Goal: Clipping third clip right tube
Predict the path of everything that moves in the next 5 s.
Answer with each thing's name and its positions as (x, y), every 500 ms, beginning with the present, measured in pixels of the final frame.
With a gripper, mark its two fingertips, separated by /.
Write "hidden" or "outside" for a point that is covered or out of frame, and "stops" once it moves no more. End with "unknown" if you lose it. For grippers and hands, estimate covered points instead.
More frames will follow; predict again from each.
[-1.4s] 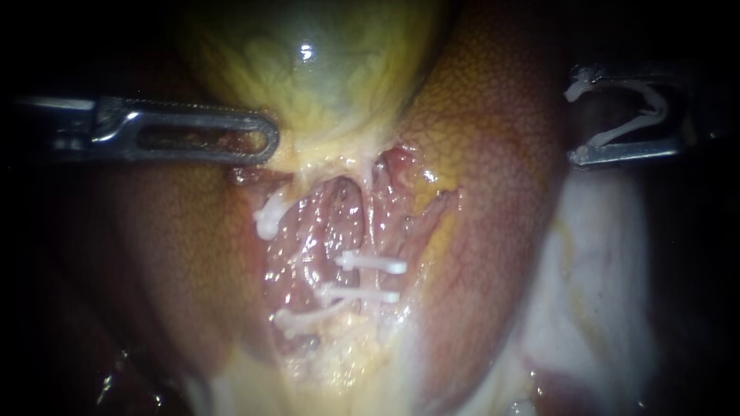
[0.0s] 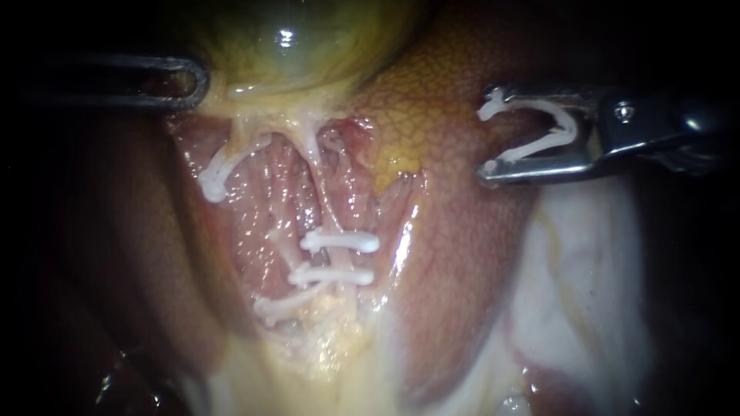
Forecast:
white surgical clip: (531, 132) (472, 148) (413, 164) (363, 176) (349, 171) (335, 167) (322, 161) (317, 165) (318, 173) (315, 182) (307, 189)
pale pink tissue tube: (330, 217) (330, 219) (330, 221) (330, 221) (326, 217) (322, 213) (315, 209) (312, 212) (314, 218) (316, 223) (324, 224)
left gripper: (208, 82)/(203, 88) (211, 85)/(206, 91) (214, 89)/(209, 94) (216, 91)/(212, 96) (217, 91)/(213, 96) (218, 91)/(214, 96) (220, 92)/(215, 97) stops
right gripper: (483, 96)/(480, 176) (428, 117)/(421, 190) (372, 139)/(363, 204) (323, 155)/(313, 214) (303, 152)/(300, 210) (283, 148)/(287, 206) (267, 144)/(272, 194) (262, 150)/(265, 193) (264, 158)/(266, 200) (260, 169)/(263, 210) (253, 178)/(254, 217)

